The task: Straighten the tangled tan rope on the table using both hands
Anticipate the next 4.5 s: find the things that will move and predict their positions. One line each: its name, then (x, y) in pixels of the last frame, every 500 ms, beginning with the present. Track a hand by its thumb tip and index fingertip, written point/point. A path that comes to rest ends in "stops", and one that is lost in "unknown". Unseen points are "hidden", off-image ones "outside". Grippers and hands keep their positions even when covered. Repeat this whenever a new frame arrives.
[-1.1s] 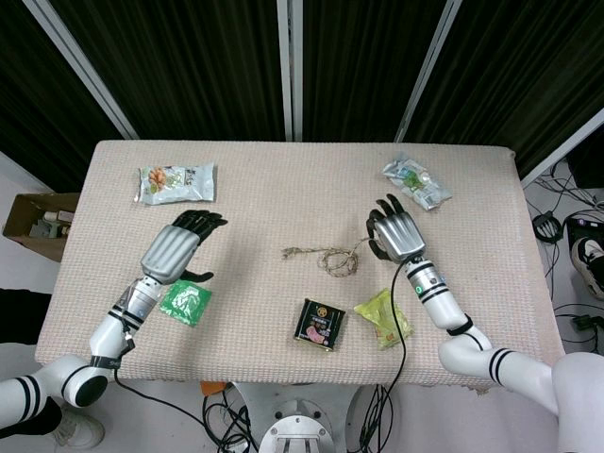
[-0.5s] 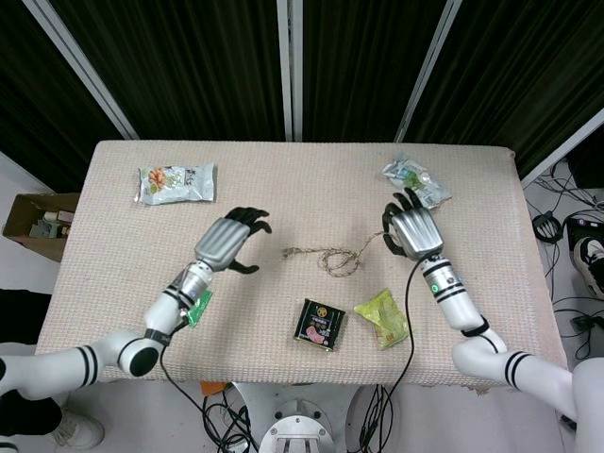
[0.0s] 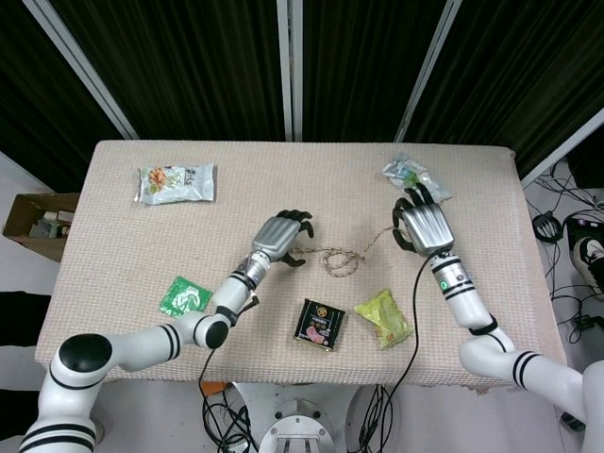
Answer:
tan rope: (338, 255) (339, 255) (339, 255) (340, 254) (331, 239) (317, 233) (305, 237) (305, 244) stops
left robot hand: (305, 261)/(311, 236) (307, 256)/(310, 243) (306, 251)/(307, 245) (301, 246)/(302, 243) (247, 234)/(247, 230) (190, 230)/(190, 226) (152, 237)/(151, 232) (153, 240)/(152, 235) (147, 239)/(144, 213) (102, 267)/(93, 226)
right robot hand: (394, 230)/(395, 226) (395, 228)/(397, 223) (394, 227)/(396, 223) (400, 229)/(401, 224) (429, 232)/(431, 227) (452, 237)/(454, 232) (462, 243)/(463, 239) (455, 249)/(457, 244) (462, 251)/(465, 217) (518, 279)/(530, 231)

